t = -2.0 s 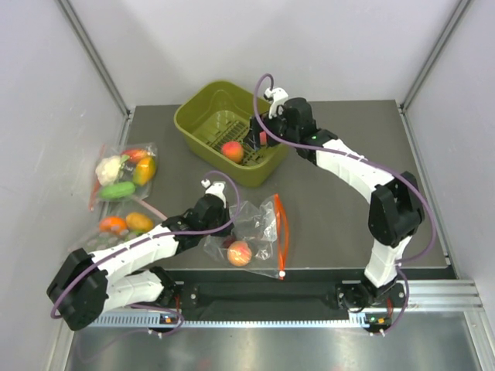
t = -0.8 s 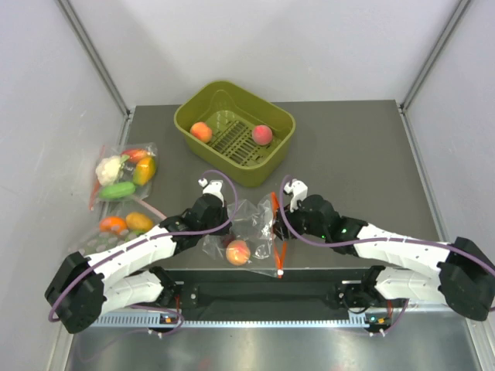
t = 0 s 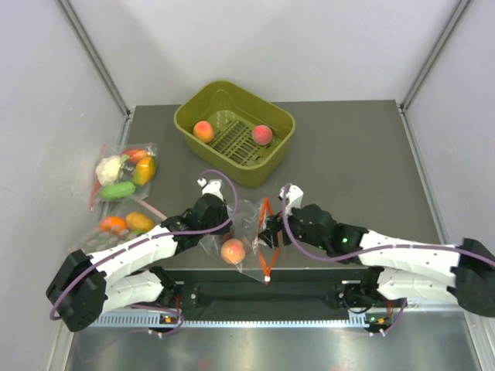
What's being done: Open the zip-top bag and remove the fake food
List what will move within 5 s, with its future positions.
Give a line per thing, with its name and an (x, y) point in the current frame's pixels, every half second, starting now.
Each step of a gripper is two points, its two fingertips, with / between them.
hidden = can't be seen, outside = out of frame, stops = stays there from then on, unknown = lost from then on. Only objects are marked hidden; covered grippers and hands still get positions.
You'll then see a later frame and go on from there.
clear zip-top bag with orange zipper: (244, 237) (246, 237) (247, 237) (245, 238) (242, 239) (241, 241) (241, 242) (240, 242) (242, 230) (245, 216) (246, 219)
orange-yellow fake peach: (233, 251) (234, 251) (234, 252) (233, 252) (230, 252) (230, 252) (230, 253) (229, 251) (234, 242) (242, 233) (246, 235)
robot's left gripper: (231, 223)/(231, 223) (231, 223)/(231, 223) (231, 224)/(231, 224) (231, 224)/(231, 224) (231, 224)/(231, 224) (231, 225)/(231, 225) (231, 224)/(231, 224) (233, 225)/(233, 225) (231, 220)/(244, 221) (219, 219)/(239, 220) (217, 231)/(232, 230)
robot's right gripper: (258, 234)/(274, 222) (270, 235)/(279, 228) (278, 244)/(287, 238) (271, 242)/(279, 237) (263, 244)/(271, 238) (261, 244)/(269, 237) (262, 247)/(270, 240) (249, 261)/(253, 253) (254, 232)/(254, 232) (265, 216)/(265, 216) (269, 215)/(269, 215)

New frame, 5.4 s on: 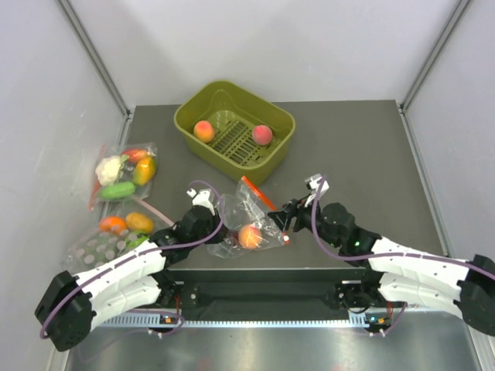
clear zip-top bag with orange zipper: (246, 222) (247, 222) (244, 226) (243, 229) (241, 230) (240, 230) (237, 238) (234, 247) (234, 247) (236, 244) (235, 232)
orange-yellow fake peach: (250, 237) (251, 236) (252, 236) (252, 236) (251, 236) (251, 237) (242, 250) (231, 260) (229, 259) (231, 254) (233, 246)
dark red fake plum: (234, 237) (234, 238) (236, 243) (236, 244) (235, 244) (234, 246) (226, 249) (219, 248) (219, 246) (221, 242) (223, 232)
robot's left gripper: (227, 231)/(228, 231) (228, 230)/(228, 230) (227, 234)/(227, 234) (226, 236)/(226, 236) (225, 236)/(225, 236) (224, 236)/(224, 236) (224, 233)/(224, 233) (223, 231)/(223, 231) (223, 229)/(223, 229) (220, 225)/(227, 225) (233, 212)/(251, 222)
robot's right gripper: (269, 212)/(283, 205) (278, 198)/(286, 195) (260, 205)/(266, 200) (253, 223)/(257, 216) (245, 215)/(251, 208) (246, 215)/(252, 210) (249, 237)/(255, 231) (240, 257)/(247, 247) (235, 250)/(243, 241) (246, 246)/(246, 246) (249, 235)/(249, 235)

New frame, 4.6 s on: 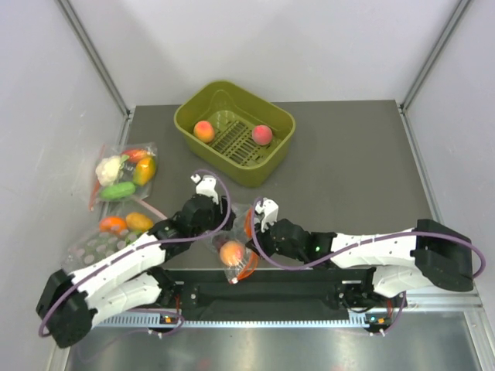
clear zip-top bag with orange zipper: (236, 243) (235, 229) (234, 223) (235, 220) (237, 219) stops
orange-yellow fake peach: (231, 253) (234, 243) (234, 239) (235, 238) (234, 236) (234, 233) stops
dark red fake plum: (221, 240) (224, 230) (224, 225) (224, 222) stops
robot's left gripper: (218, 213)/(235, 215) (240, 224)/(257, 236) (236, 232)/(252, 244) (240, 239)/(244, 241) (241, 238)/(241, 238) (242, 235)/(242, 235) (242, 234)/(242, 234) (238, 233)/(253, 242) (240, 237)/(244, 239) (230, 224)/(230, 224) (237, 232)/(237, 232)
robot's right gripper: (246, 243)/(246, 243) (249, 230)/(249, 230) (251, 223)/(251, 223) (250, 226)/(251, 226) (256, 234)/(265, 229) (258, 239)/(267, 235) (259, 231)/(266, 229) (256, 229)/(256, 229) (254, 228)/(254, 228) (267, 224)/(267, 224) (268, 222)/(282, 218)

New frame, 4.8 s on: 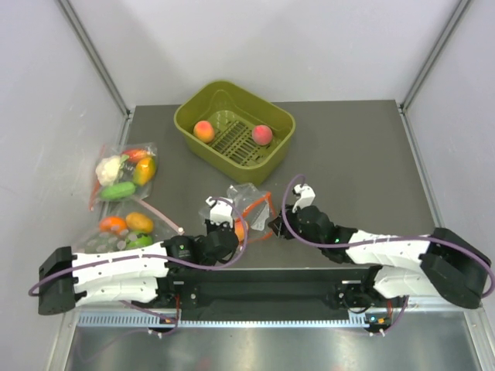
clear zip-top bag with orange zipper: (239, 216) (238, 217) (245, 223) (245, 234) (244, 234) (244, 235) (243, 237) (241, 242) (245, 246) stops
orange-yellow fake peach: (236, 230) (236, 231) (243, 235) (242, 241) (241, 246) (243, 248) (244, 250) (243, 253) (250, 253) (266, 251) (283, 216)
dark red fake plum: (220, 220) (221, 223) (226, 229) (226, 236) (225, 240) (226, 241) (227, 241) (227, 242) (229, 241) (227, 236) (226, 233)
robot's left gripper: (232, 229)/(232, 229) (243, 233)/(243, 233) (248, 236)/(248, 236) (247, 238)/(262, 248) (215, 231)/(240, 235) (217, 247)/(226, 247) (223, 248)/(229, 248) (231, 249)/(234, 249) (231, 247)/(231, 247) (223, 238)/(223, 238) (219, 237)/(219, 237)
robot's right gripper: (269, 223)/(276, 221) (262, 226)/(271, 217) (251, 233)/(259, 226) (252, 234)/(261, 229) (254, 231)/(264, 226) (251, 234)/(259, 229) (246, 252)/(254, 243) (235, 259)/(245, 247) (238, 267)/(246, 257) (254, 256)/(264, 244) (277, 229)/(290, 219)

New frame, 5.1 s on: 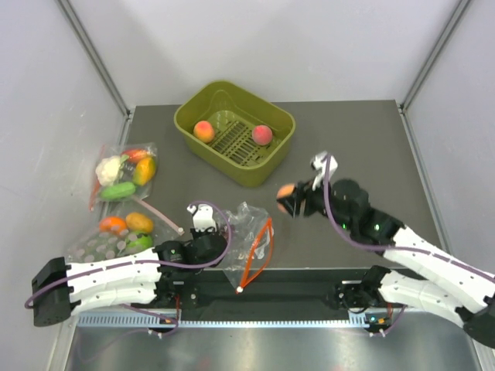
clear zip-top bag with orange zipper: (245, 243) (245, 243) (244, 243) (241, 243) (239, 245) (237, 247) (237, 250) (241, 252) (246, 251) (248, 248) (249, 246)
orange-yellow fake peach: (288, 198) (250, 132) (236, 154) (231, 142) (236, 146) stops
dark red fake plum: (226, 233) (226, 233) (227, 233) (224, 233) (225, 238) (226, 242) (229, 244) (236, 247) (242, 249) (247, 248) (256, 249)
robot's left gripper: (219, 237)/(219, 237) (216, 235)/(216, 235) (198, 224)/(220, 221) (213, 225)/(217, 224) (215, 227)/(215, 227) (217, 228)/(217, 228) (221, 230)/(221, 230) (225, 235)/(225, 235) (230, 238)/(230, 238) stops
robot's right gripper: (280, 199)/(294, 191) (242, 132)/(255, 125) (242, 145)/(262, 134) (262, 187)/(283, 171) (255, 255)/(265, 241) (250, 261)/(259, 249) (241, 259)/(250, 249) (239, 254)/(250, 246) (231, 252)/(244, 244) (229, 253)/(244, 240) (238, 246)/(247, 238)

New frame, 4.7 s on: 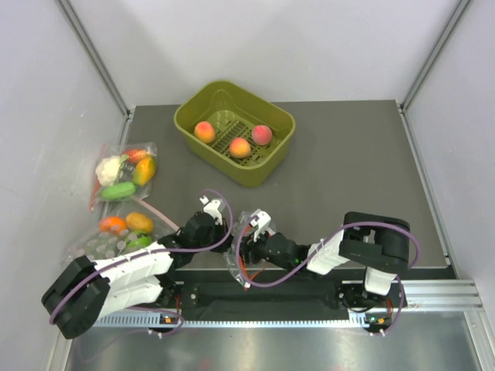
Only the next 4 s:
clear zip-top bag with orange zipper: (248, 247) (249, 245) (246, 232) (245, 228) stops
dark red fake plum: (248, 248) (262, 250) (268, 250) (283, 238) (297, 182) (269, 139) (245, 160) (241, 163) (241, 164)
robot's left gripper: (237, 242)/(237, 242) (231, 231)/(231, 231) (220, 222)/(220, 222) (216, 218)/(216, 218) (205, 213)/(227, 208) (194, 200)/(219, 197) (183, 195)/(210, 193) (177, 187)/(206, 186) (171, 179)/(201, 178)
robot's right gripper: (230, 248)/(241, 239) (246, 247)/(255, 239) (260, 253)/(270, 244) (275, 245)/(285, 237) (290, 188)/(303, 182) (263, 142)/(275, 135) (240, 143)/(261, 131) (279, 160)/(304, 148) (329, 179)/(360, 173)

